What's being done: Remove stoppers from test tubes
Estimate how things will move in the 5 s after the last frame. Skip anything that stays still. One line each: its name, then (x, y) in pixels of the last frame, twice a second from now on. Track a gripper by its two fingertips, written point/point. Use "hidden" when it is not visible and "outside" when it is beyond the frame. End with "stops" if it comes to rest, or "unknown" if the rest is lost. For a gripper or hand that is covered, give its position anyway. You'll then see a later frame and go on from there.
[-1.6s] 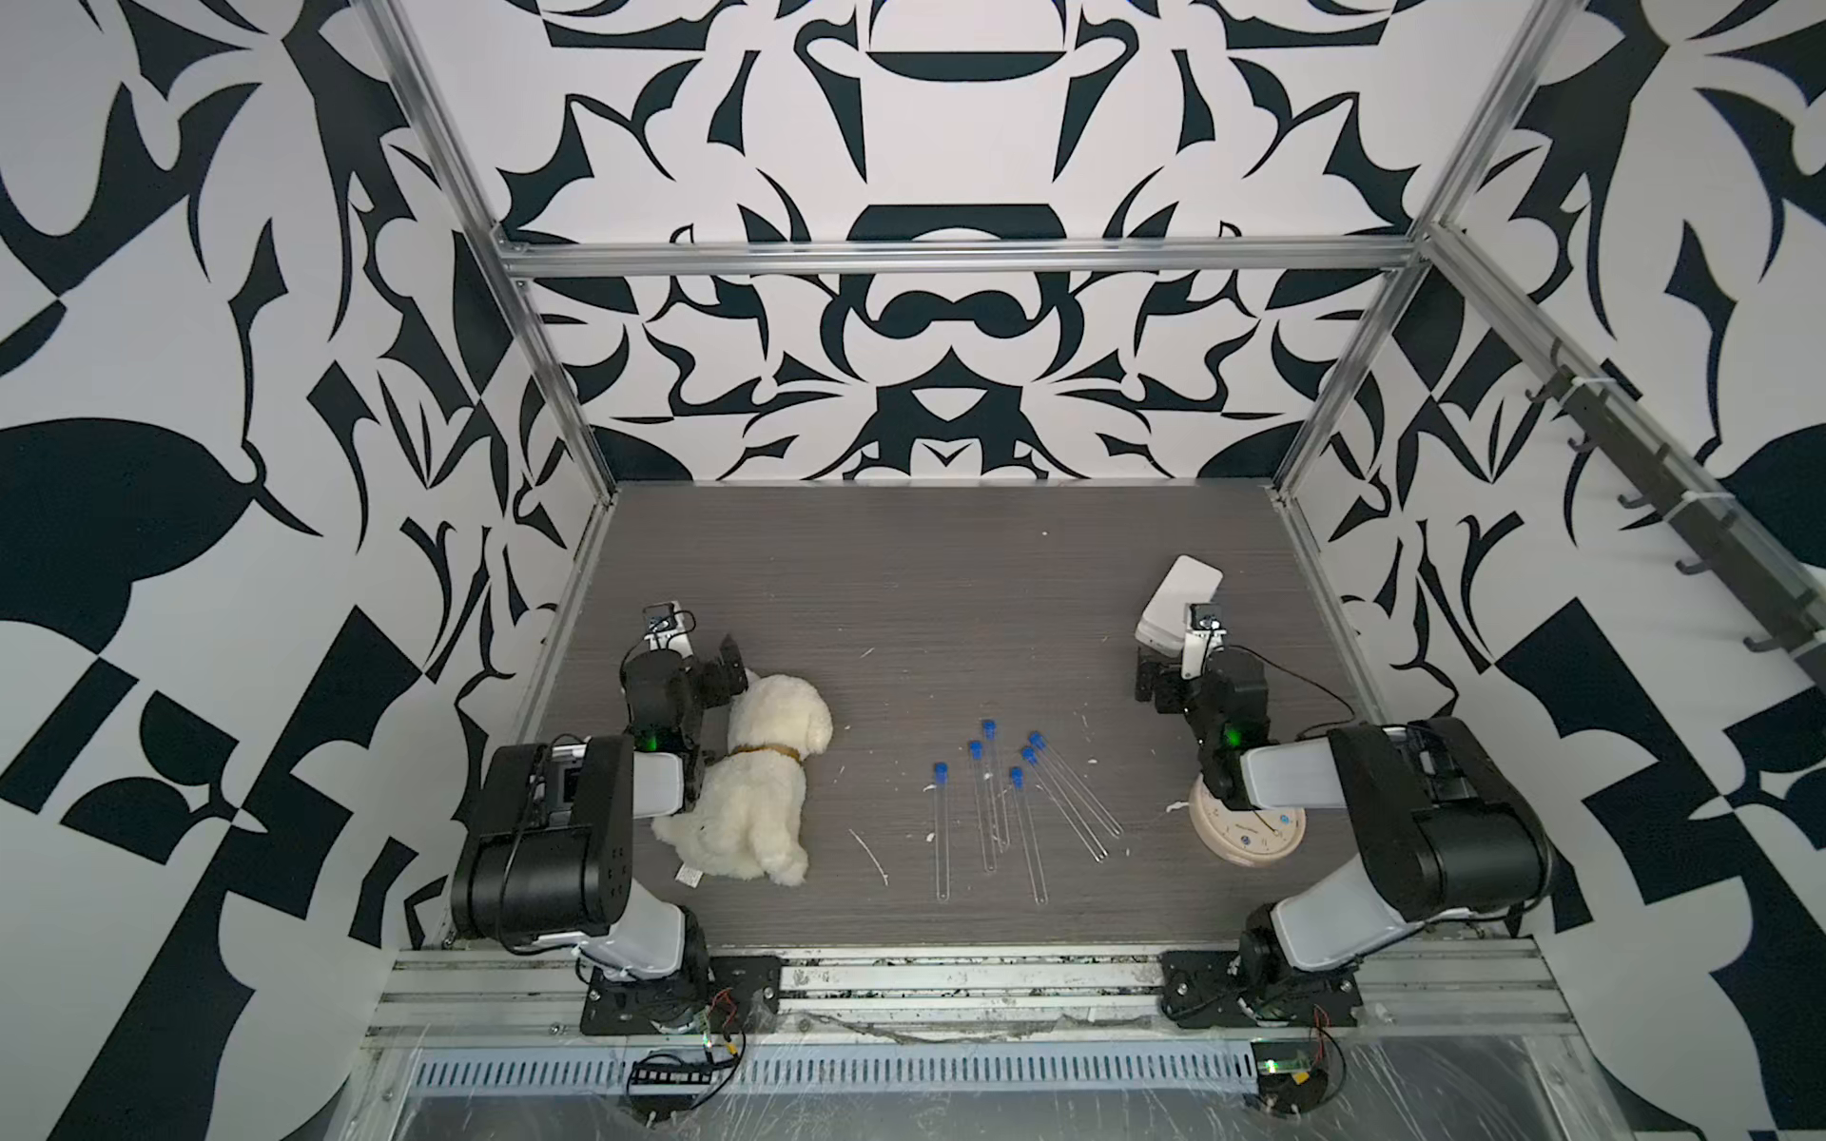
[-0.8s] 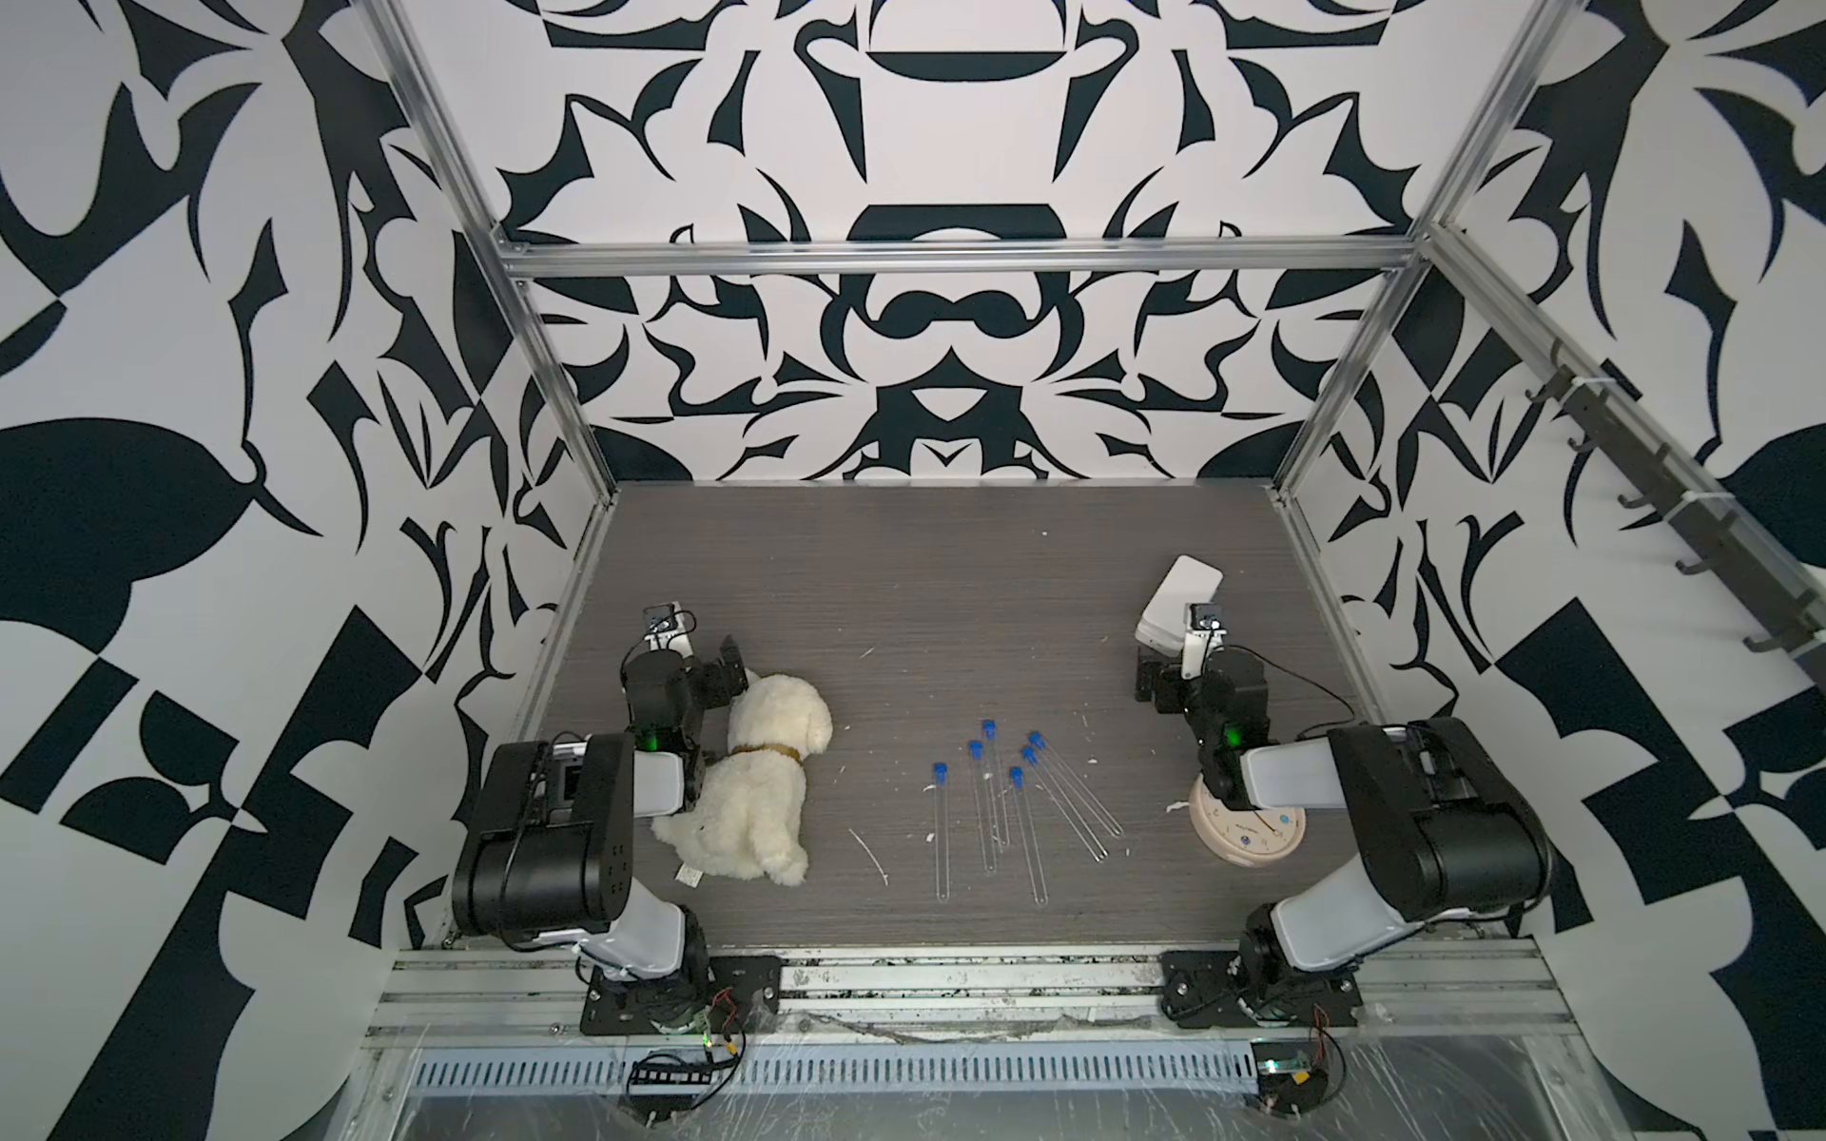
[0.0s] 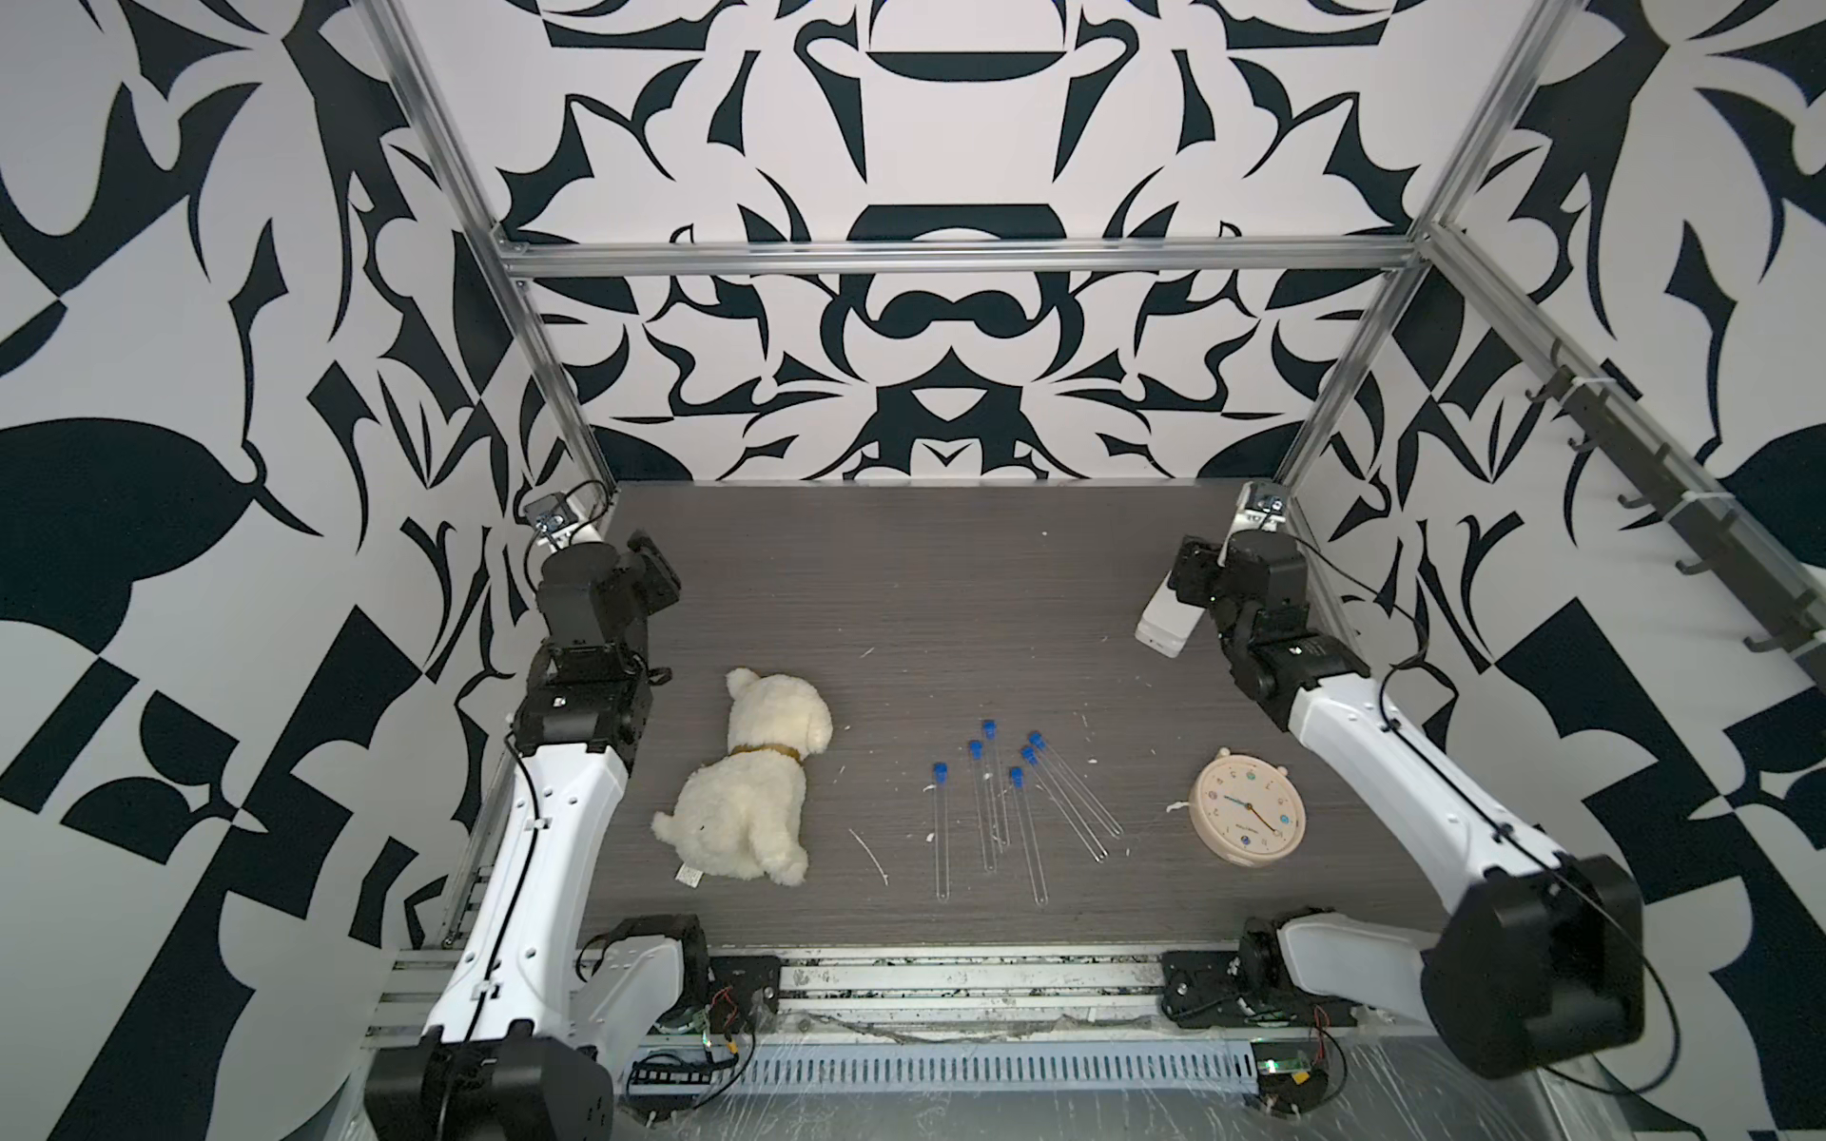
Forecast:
clear test tube with blue stopper: (941, 833) (941, 833) (941, 833) (941, 833) (941, 833) (939, 823) (937, 799) (938, 777) (940, 764) stops
left gripper: (639, 533)/(591, 542) (813, 687)/(771, 689) (953, 811)/(917, 808) (955, 817)/(921, 815) (953, 824)/(924, 822) (947, 824)/(928, 824) (942, 809)/(931, 809) (944, 786)/(933, 784) (945, 771)/(934, 768) stops
right gripper: (1184, 542)/(1224, 545) (1154, 637)/(1183, 634) (1129, 714)/(1149, 705) (1125, 716)/(1145, 707) (1125, 716)/(1145, 707) (1128, 716)/(1148, 707) (1125, 708)/(1143, 700) (1112, 689)/(1127, 680) (1045, 689)/(1046, 667) (1003, 693)/(998, 667) (979, 685)/(973, 659)

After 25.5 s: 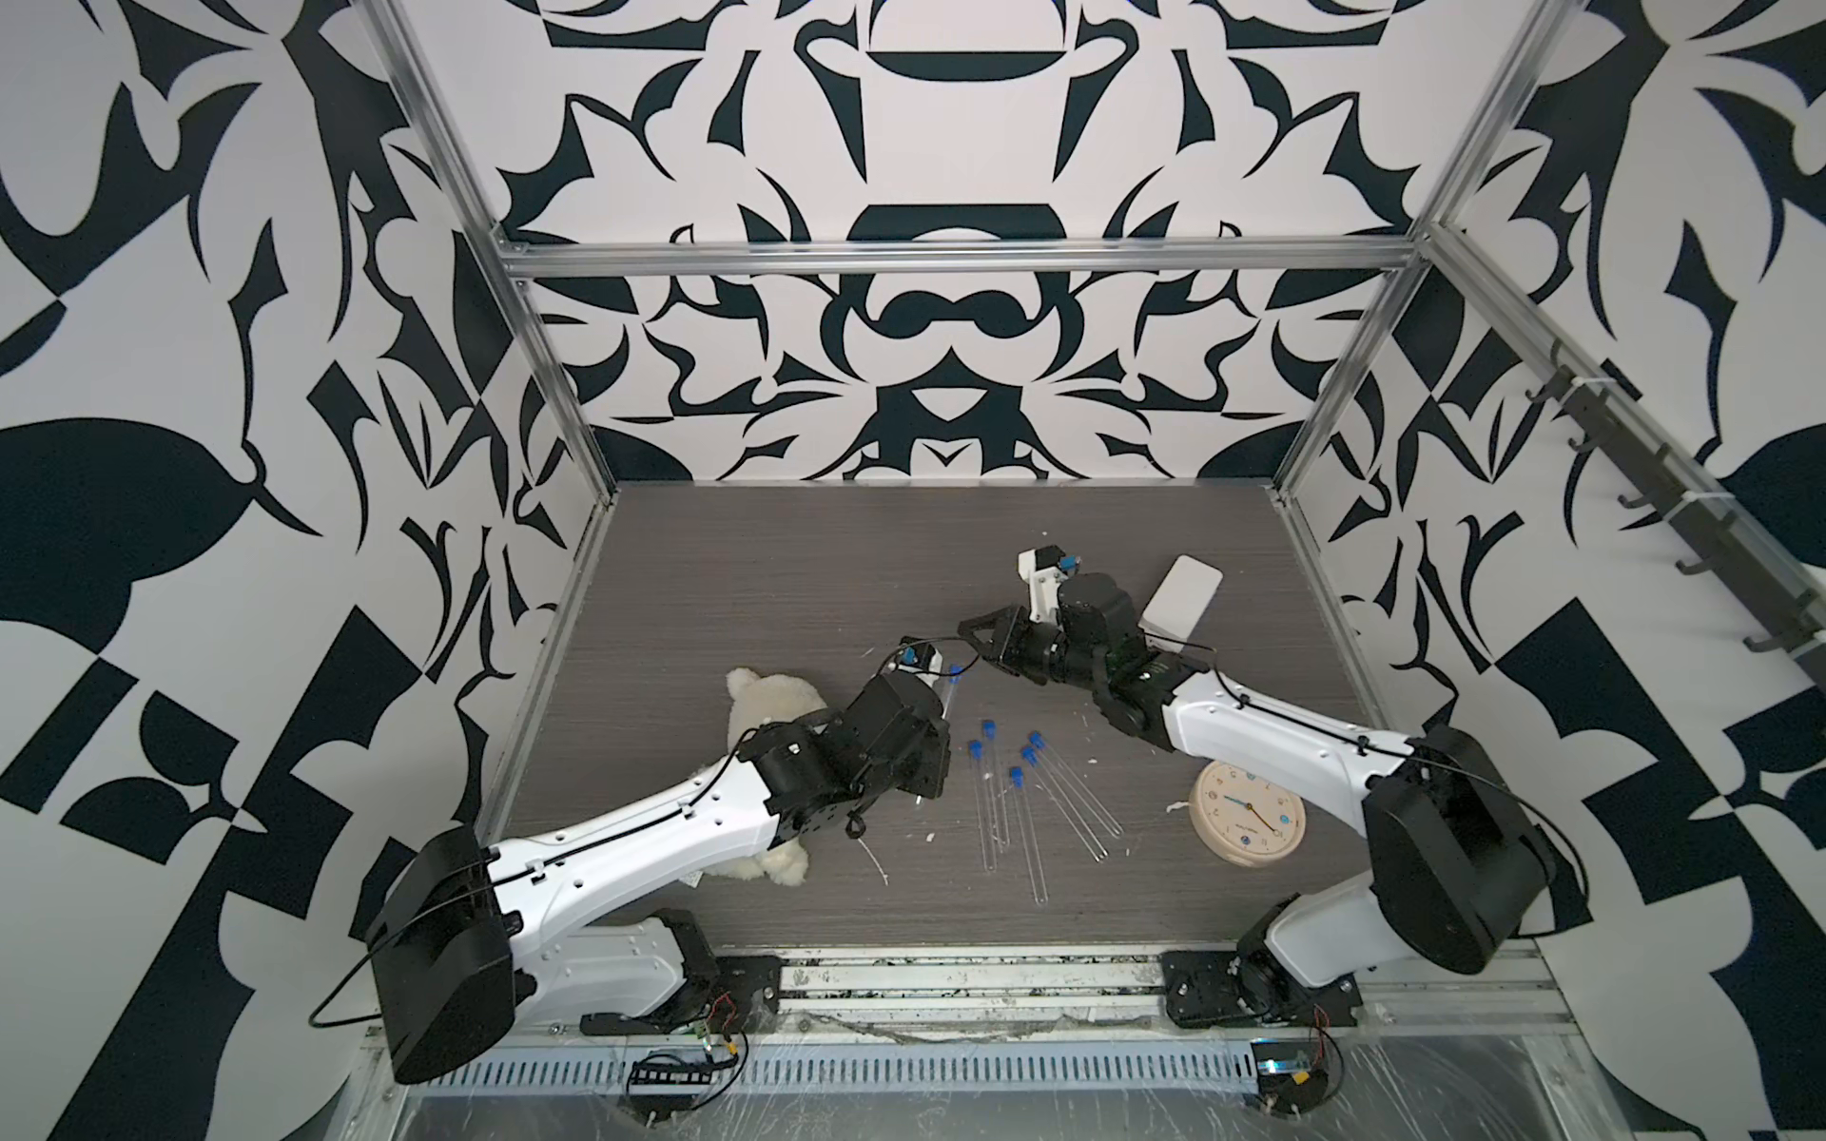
right gripper: (962, 639)/(959, 625) (953, 645)/(947, 625) (945, 652)/(939, 631) (938, 660)/(930, 638) (930, 667)/(922, 645) (933, 667)/(924, 648) (936, 667)/(930, 650) (941, 662)/(936, 645) (958, 648)/(955, 633) (946, 649)/(940, 630) (937, 653)/(931, 633)

